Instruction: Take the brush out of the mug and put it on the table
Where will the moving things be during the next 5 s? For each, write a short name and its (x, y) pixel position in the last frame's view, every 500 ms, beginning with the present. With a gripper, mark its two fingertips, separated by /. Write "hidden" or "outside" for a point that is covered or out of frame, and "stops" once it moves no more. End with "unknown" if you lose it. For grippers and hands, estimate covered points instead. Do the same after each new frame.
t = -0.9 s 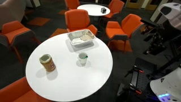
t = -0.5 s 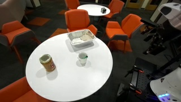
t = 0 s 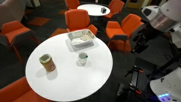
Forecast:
small green brush: (85, 58) (85, 58) (85, 58) (85, 58) (85, 58) (85, 58) (85, 58) (85, 58) (84, 55) (84, 50) (90, 49)
gripper: (133, 41)/(131, 52) (113, 42)/(109, 50) (93, 46)/(88, 53) (83, 52)/(78, 58) (85, 51)/(81, 56) (85, 55)/(82, 58) (86, 55)/(83, 59) (86, 57)/(84, 59) (84, 56)/(84, 57) (83, 50)/(83, 51) (90, 48)/(89, 49)

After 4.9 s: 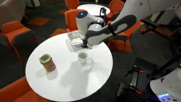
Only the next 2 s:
small green brush: (88, 48) (101, 56) hidden hidden (106, 59)
gripper: (88, 48)/(87, 48) (102, 55)/(102, 55) (105, 53)/(104, 54) (107, 51)/(102, 55) (109, 52)/(103, 57)

